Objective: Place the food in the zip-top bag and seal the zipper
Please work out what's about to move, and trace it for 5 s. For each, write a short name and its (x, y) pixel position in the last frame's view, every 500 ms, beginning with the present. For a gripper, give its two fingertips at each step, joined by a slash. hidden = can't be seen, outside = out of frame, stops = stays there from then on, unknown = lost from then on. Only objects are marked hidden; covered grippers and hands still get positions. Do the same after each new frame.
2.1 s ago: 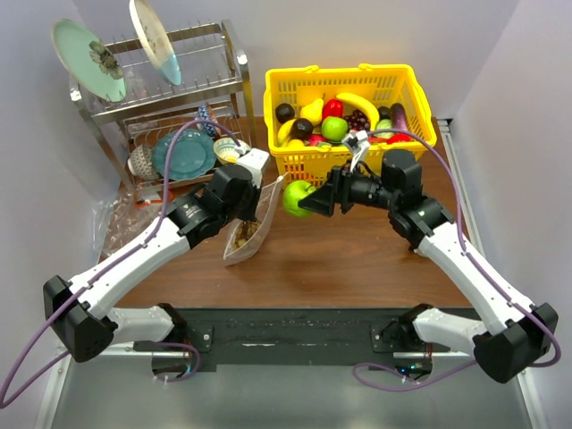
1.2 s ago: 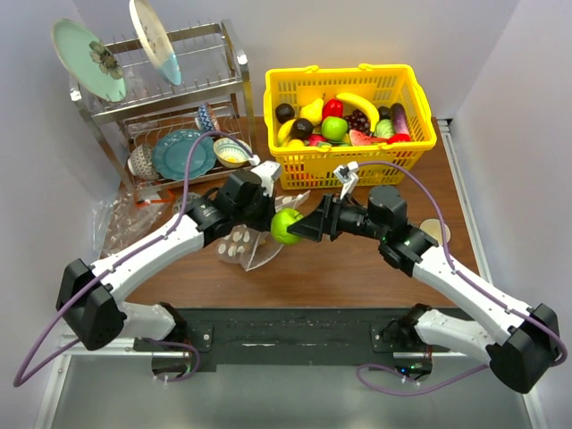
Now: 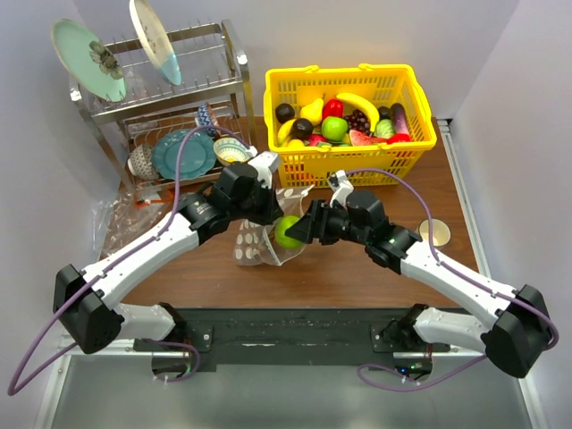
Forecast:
clear dotted zip-top bag: (269, 231) (278, 221) (270, 217) (250, 209) (233, 204) (237, 214) (240, 219) stops
green apple: (289, 232) (272, 241) (269, 244) (248, 236) (230, 231) (230, 238) (228, 241) (226, 243) (226, 242) (227, 240) (229, 239)
green apple: (334, 129) (334, 129) (334, 129) (334, 129) (334, 129) (334, 129) (334, 129) (336, 126) (333, 120) (308, 168) (274, 225)
brown longan bunch: (264, 228) (275, 217) (271, 220) (249, 214) (232, 210) (236, 219) (239, 220) (239, 222) (239, 222) (242, 220) (246, 221)
robot's left gripper: (282, 213)/(282, 213) (280, 200)/(280, 200) (264, 192)/(264, 192) (242, 183)/(242, 183) (217, 181)/(217, 181) (231, 191)/(231, 191) (238, 197)/(238, 197) (239, 200)/(239, 200) (242, 200)/(242, 200) (249, 196)/(249, 196) (258, 195)/(258, 195)
robot's right gripper: (288, 232)/(303, 232) (284, 227)/(304, 225) (300, 217)/(318, 213) (292, 196)/(310, 188) (312, 148)/(333, 146) (323, 115)/(351, 119) (325, 126)/(352, 130) (326, 127)/(349, 129) (330, 100)/(355, 101) (290, 187)/(309, 178) (264, 226)/(280, 216)

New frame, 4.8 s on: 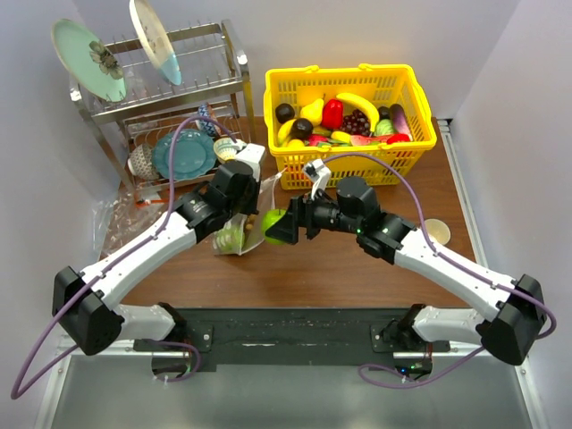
clear dotted zip-top bag: (243, 221) (244, 219) (253, 219) (268, 218) (273, 220) (273, 219) (278, 214) (269, 213) (246, 220) (231, 222) (245, 217)
green apple: (228, 239) (232, 239) (238, 235) (257, 238) (262, 241) (262, 243) (284, 240) (277, 237) (233, 237) (205, 235) (230, 240)
green apple: (277, 226) (267, 223) (273, 225) (278, 221) (275, 235) (273, 238) (280, 231) (270, 227) (242, 232) (225, 233) (247, 232)
brown longan bunch: (246, 221) (245, 220) (255, 217) (266, 214) (273, 212) (271, 214) (278, 210) hidden hidden hidden (248, 212)
robot's left gripper: (256, 197)/(256, 197) (251, 198)/(251, 198) (261, 192)/(261, 192) (273, 194)/(273, 194) (273, 196)/(273, 196) (270, 193)/(270, 193) (253, 187)/(253, 187) (239, 188)/(239, 188) (230, 200)/(230, 200) (235, 199)/(235, 199) (230, 182)/(230, 182)
robot's right gripper: (268, 231)/(284, 221) (256, 226)/(273, 217) (265, 234)/(284, 227) (267, 221)/(288, 216) (271, 222)/(297, 217) (291, 220)/(311, 216) (297, 212)/(297, 212) (292, 205)/(296, 204) (279, 204)/(300, 197) (304, 137)/(326, 136) (299, 118)/(327, 119)

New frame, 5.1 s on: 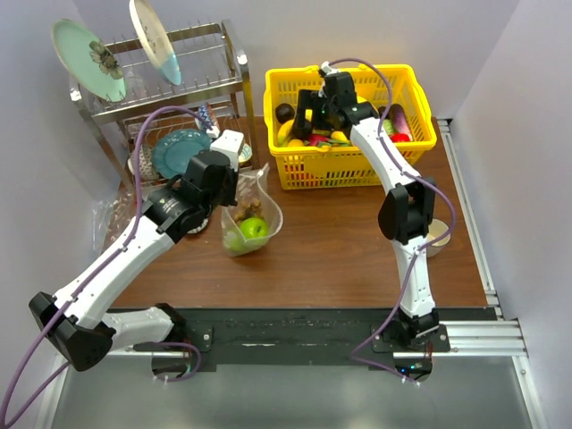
clear dotted zip-top bag: (248, 215) (236, 216) (250, 219) (252, 219) (253, 218) (256, 220) (250, 217) (249, 219) (247, 221) stops
green apple: (238, 241) (222, 236) (252, 251) (253, 251) (253, 249) (253, 247) (229, 232) stops
green apple: (254, 231) (235, 230) (256, 233) (259, 232) (259, 232) (262, 235) (247, 231) (246, 232) (245, 233) stops
dark purple plum: (302, 129) (302, 128) (305, 122) (308, 118) (275, 189) (265, 203) (262, 231) (257, 236) (253, 239) (251, 242) (251, 244)
robot's left gripper: (232, 184)/(232, 184) (231, 184)/(231, 184) (235, 195)/(235, 195) (236, 192)/(236, 192) (241, 191)/(241, 191) (245, 189)/(245, 189) (246, 188)/(246, 188) (247, 189)/(247, 189) (240, 191)/(240, 191) (243, 194)/(243, 194) (244, 197)/(244, 197)
robot's right gripper: (296, 123)/(324, 124) (292, 130)/(314, 132) (298, 118)/(316, 120) (305, 118)/(323, 117) (271, 196)/(286, 186) (262, 213)/(276, 201) (258, 202)/(283, 187) (274, 188)/(303, 175) (289, 155)/(322, 147) (305, 108)/(335, 109) (290, 141)/(314, 145)

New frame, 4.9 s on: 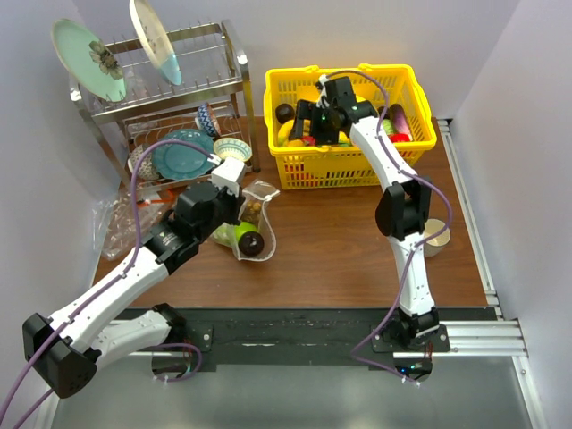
green apple: (244, 236) (244, 236) (241, 237) (240, 237) (240, 237) (238, 237) (232, 234) (234, 233) (237, 236) stops
yellow-orange mango: (298, 148) (299, 147) (306, 115) (311, 131) (279, 224) (258, 238) (253, 224) (235, 225) stops
robot's right gripper: (291, 139)/(315, 143) (287, 153)/(300, 157) (295, 110)/(311, 112) (298, 144)/(312, 142) (269, 240)/(280, 234) (247, 250)/(259, 248) (238, 229)/(255, 231) (237, 222)/(261, 224) (262, 217)/(282, 214) (272, 249)/(291, 247) (265, 252)/(276, 251)

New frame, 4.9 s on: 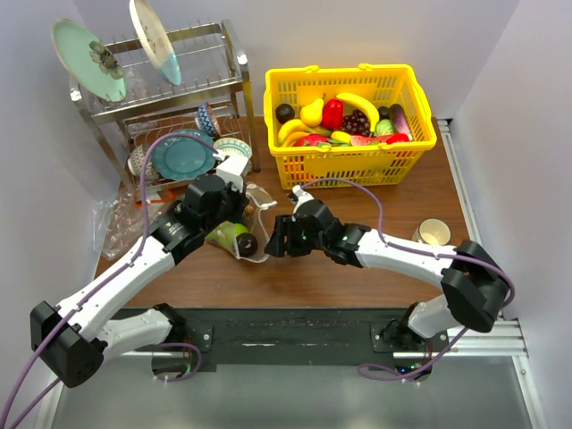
clear dotted zip-top bag: (242, 225) (262, 226) (262, 225) (255, 225) (251, 225) stops
green apple: (220, 231) (272, 249) (275, 252) (257, 251) (247, 253) (241, 254) stops
green apple: (235, 236) (271, 234) (272, 231) (262, 231) (259, 236) stops
dark purple plum: (246, 245) (254, 228) (248, 223) (242, 222) (243, 218) stops
yellow-orange mango: (233, 222) (255, 236) (254, 236) (245, 231) (243, 225) stops
brown longan bunch: (246, 213) (262, 220) (260, 219) (255, 217) stops
robot's left gripper: (248, 200)/(248, 200) (245, 198)/(245, 198) (239, 187)/(239, 187) (239, 208)/(239, 208) (236, 200)/(236, 200) (240, 196)/(240, 196) stops
robot's right gripper: (266, 251)/(280, 249) (264, 234)/(264, 234) (275, 224)/(275, 224) (284, 211)/(285, 211) (275, 225)/(292, 219) (308, 149)/(327, 146) (311, 120)/(335, 118) (306, 148)/(333, 143) (310, 163)/(326, 159) (315, 123)/(329, 121) (312, 122)/(338, 117)

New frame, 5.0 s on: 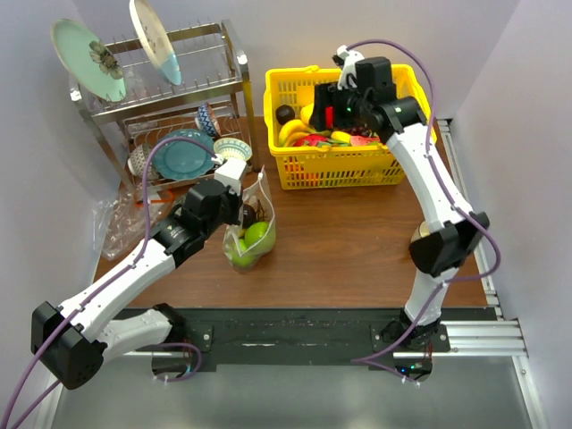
yellow starfruit: hidden hidden hidden hidden (314, 107) (279, 165) (266, 194) (261, 208) (255, 228) (249, 244) (245, 241)
robot's right gripper: (311, 122)/(338, 116) (302, 147)/(327, 140) (300, 156)/(313, 151) (305, 134)/(318, 131) (314, 82)/(329, 80) (267, 167)/(274, 161) (251, 206)/(255, 198) (257, 199)/(264, 193) (256, 202)/(272, 192) (280, 141)/(308, 130) (313, 113)/(336, 109)

